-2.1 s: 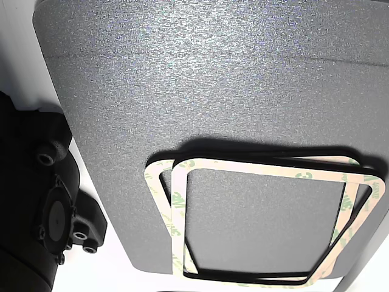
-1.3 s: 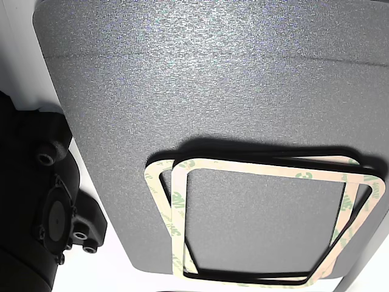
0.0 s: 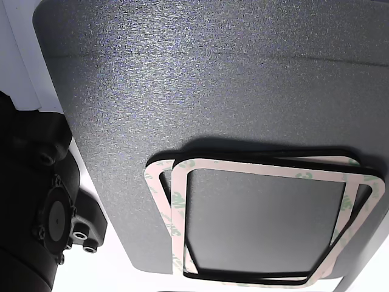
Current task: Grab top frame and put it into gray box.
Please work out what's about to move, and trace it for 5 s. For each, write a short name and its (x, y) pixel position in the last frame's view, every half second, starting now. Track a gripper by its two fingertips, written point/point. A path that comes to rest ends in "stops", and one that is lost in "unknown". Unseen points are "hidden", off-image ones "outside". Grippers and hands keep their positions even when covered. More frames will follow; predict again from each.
rectangular frame with adhesive backing: (265, 221) (265, 221) (265, 221) (265, 221) (265, 221) (265, 221) (265, 221) (265, 221) (265, 221) (265, 221) (285, 260)
black robot gripper: outside outside outside outside outside (351, 235)/(388, 242) (351, 230)/(386, 236) (351, 223)/(382, 227) (351, 217)/(378, 220) (351, 213)/(374, 214) outside

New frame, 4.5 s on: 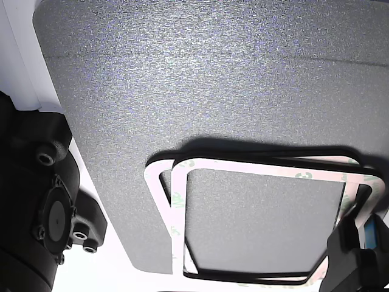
rectangular frame with adhesive backing: (265, 221) (285, 260) (301, 291) hidden hidden hidden hidden hidden hidden hidden hidden

